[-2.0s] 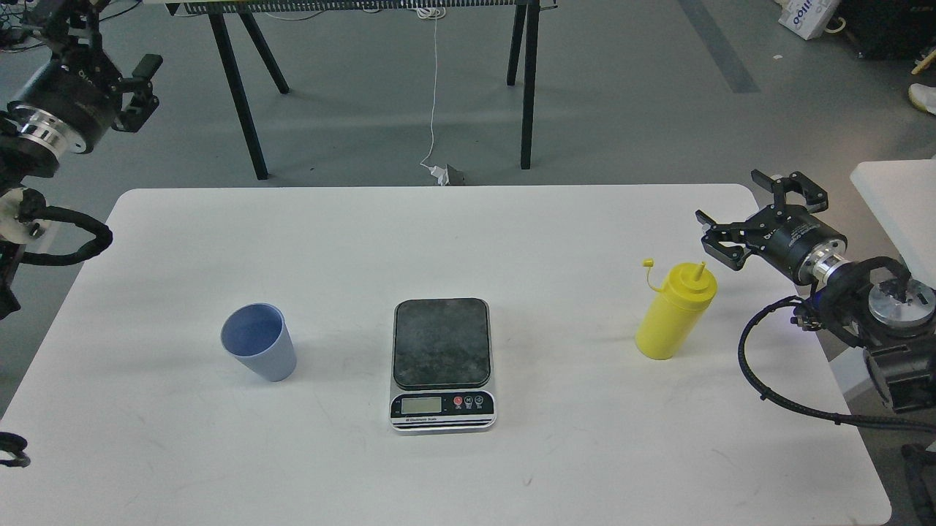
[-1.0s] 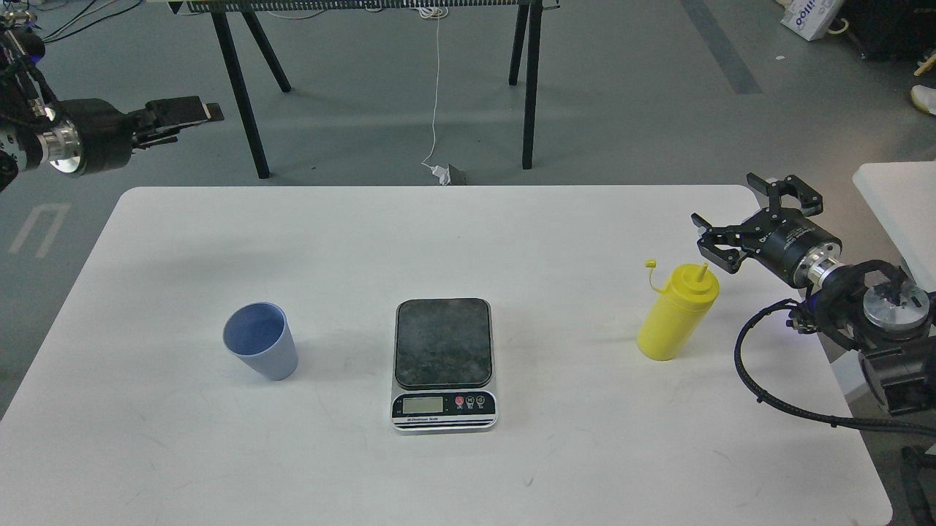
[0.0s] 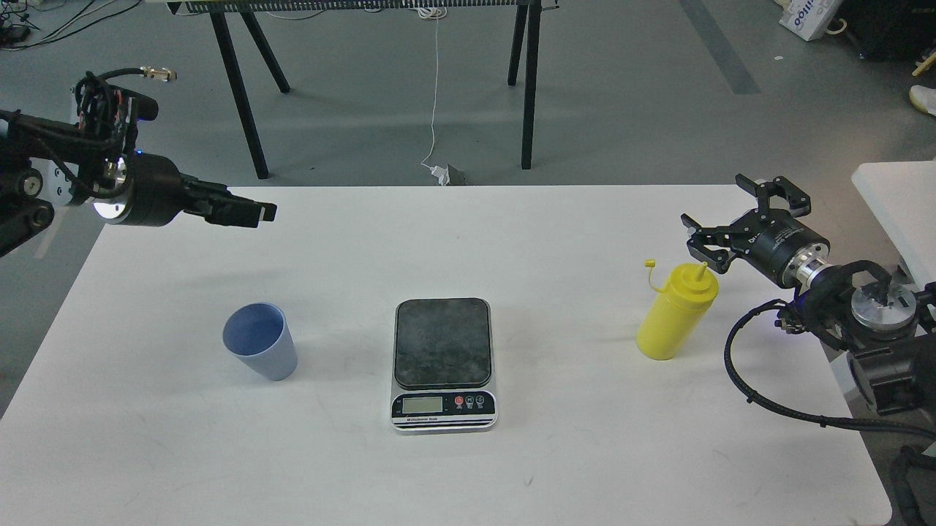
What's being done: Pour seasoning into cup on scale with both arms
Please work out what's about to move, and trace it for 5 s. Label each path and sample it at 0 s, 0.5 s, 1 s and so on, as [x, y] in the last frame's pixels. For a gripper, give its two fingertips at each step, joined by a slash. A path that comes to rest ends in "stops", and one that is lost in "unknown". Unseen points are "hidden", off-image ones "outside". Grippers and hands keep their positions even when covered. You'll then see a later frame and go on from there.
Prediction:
blue plastic cup: [260, 342] [260, 342] [260, 342] [260, 342] [290, 330] [366, 282] [420, 293] [425, 321] [428, 321] [433, 316] [437, 311]
robot's left gripper: [273, 213]/[227, 193] [253, 299]/[211, 272] [265, 323]/[226, 298] [265, 339]/[243, 324] [259, 335]/[258, 335] [322, 233]/[321, 233] [426, 277]/[424, 275] [417, 304]/[414, 302] [419, 310]/[412, 305] [427, 313]/[396, 289] [433, 225]/[397, 221]
robot's right gripper: [738, 177]/[687, 212] [735, 181]/[685, 216] [735, 182]/[685, 217] [737, 182]/[686, 217] [737, 184]/[686, 218] [737, 183]/[687, 217] [739, 174]/[687, 208] [739, 174]/[687, 208] [740, 174]/[688, 208] [739, 176]/[688, 210] [752, 135]/[697, 170]

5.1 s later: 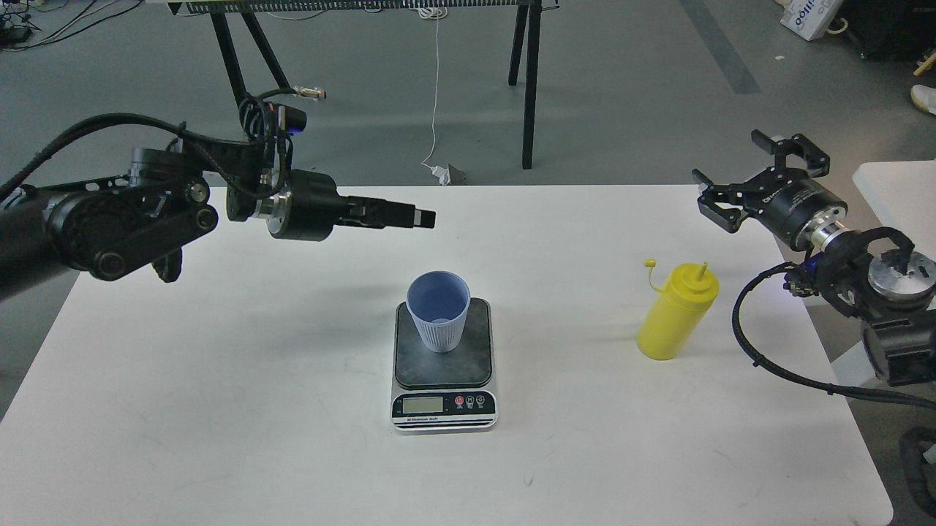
yellow squeeze bottle: [676, 311] [676, 311] [676, 311] [676, 311] [676, 311] [676, 311] [678, 225] [628, 91] [449, 72] [441, 107] [454, 163]
robot's left gripper: [424, 196]/[388, 200] [343, 99]/[326, 142] [350, 118]/[332, 159] [347, 128]/[329, 168] [346, 131]/[328, 172] [344, 143]/[326, 183] [340, 142]/[323, 182] [258, 103]/[268, 156] [145, 101]/[184, 155] [143, 107]/[183, 161] [147, 109]/[186, 163]
robot's right gripper: [776, 116]/[717, 151] [830, 193]/[772, 231] [779, 340]/[732, 372] [731, 337]/[687, 367] [708, 334]/[665, 362] [689, 316]/[646, 344] [655, 307]/[653, 309] [607, 64]/[606, 67] [421, 35]/[423, 36] [423, 81]/[425, 81] [440, 135]/[442, 135]

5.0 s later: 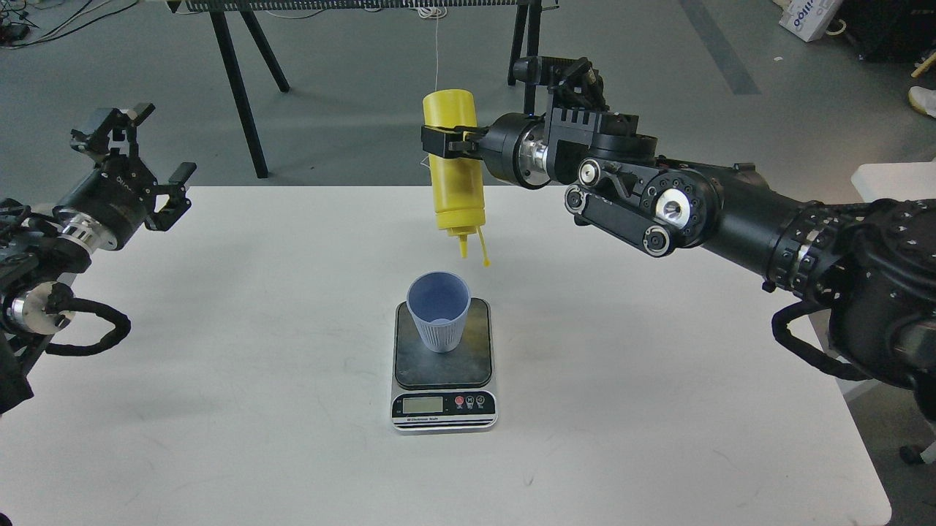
yellow squeeze bottle: [455, 165] [455, 169] [446, 190] [445, 168] hidden [682, 135] [657, 275] [651, 302] [645, 316] stops
robot's left gripper: [147, 109]/[186, 163] [148, 113]/[186, 167] [149, 115]/[186, 169] [149, 116]/[187, 170] [141, 115]/[178, 169] [142, 117]/[178, 171] [152, 120]/[188, 173] [153, 120]/[189, 173] [169, 124]/[203, 177] [202, 137]/[232, 189] [203, 137]/[233, 189]
robot's right gripper: [440, 136]/[442, 136] [441, 139]/[443, 139] [433, 161]/[435, 161] [433, 130]/[435, 131] outside [654, 176]/[650, 178] [640, 279]/[630, 285] [658, 308]/[620, 328] [670, 336]/[625, 363] [774, 233]/[722, 272] [737, 152]/[686, 194]

